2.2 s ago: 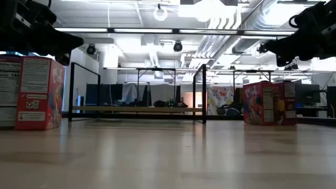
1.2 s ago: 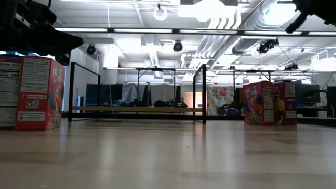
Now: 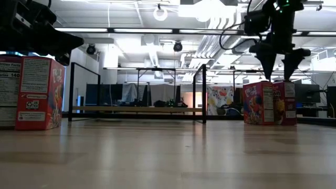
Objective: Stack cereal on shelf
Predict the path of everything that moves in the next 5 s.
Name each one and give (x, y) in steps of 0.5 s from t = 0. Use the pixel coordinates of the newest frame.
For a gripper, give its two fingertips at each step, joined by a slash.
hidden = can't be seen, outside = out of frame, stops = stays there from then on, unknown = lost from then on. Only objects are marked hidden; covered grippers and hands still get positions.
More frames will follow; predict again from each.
purple Raisin Bran cereal box: (282, 103) (282, 103) (284, 103) (258, 80) (211, 40) (180, 50) (178, 83) (178, 90) stops
robot's right gripper: (268, 80)/(285, 81) (269, 92)/(286, 92) (275, 98)/(287, 97) (274, 82)/(279, 83) (212, 28)/(216, 31) (178, 49)/(181, 50) (177, 81)/(180, 81) (177, 84)/(181, 84) (178, 84)/(181, 83) (182, 85)/(181, 82) (182, 85)/(181, 82)

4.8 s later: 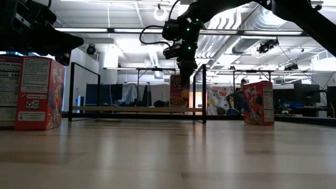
robot's right gripper: (182, 85)/(182, 82) (182, 80)/(182, 78) (180, 55)/(182, 55) (218, 36)/(222, 42) (315, 16)/(332, 25) outside outside outside outside outside outside

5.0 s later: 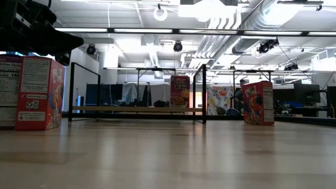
blue Rice Krispies cereal box: hidden hidden hidden hidden hidden (172, 1) (165, 38) (159, 76) (158, 81) (158, 87) (150, 89)
robot's right gripper: outside outside outside outside outside outside (151, 32)/(155, 35) (158, 71)/(162, 72) (161, 75)/(165, 76) (156, 80)/(162, 82) (152, 75)/(161, 78)

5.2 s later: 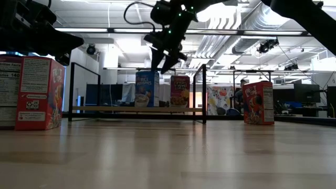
robot's right gripper: (152, 70)/(161, 73) (147, 59)/(156, 63) (145, 84)/(146, 84) (149, 88)/(149, 88) (154, 89)/(154, 89) (151, 91)/(151, 91) (152, 104)/(152, 104) (152, 102)/(152, 102) (140, 100)/(140, 100) (137, 94)/(137, 94) (133, 89)/(133, 89)

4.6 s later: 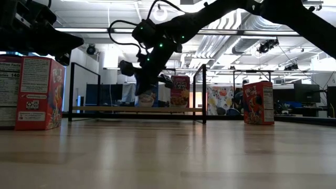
robot's right gripper: (136, 94)/(136, 94) (132, 89)/(132, 89) (132, 100)/(132, 100) (145, 100)/(145, 100) (143, 95)/(143, 95) (140, 91)/(140, 91) (142, 90)/(142, 90) (142, 94)/(142, 94) (143, 79)/(143, 79) (176, 31)/(176, 31) outside

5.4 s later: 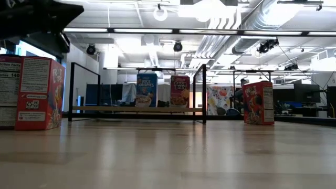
robot's left gripper: (84, 9)/(84, 8) outside outside outside outside outside outside outside outside outside outside

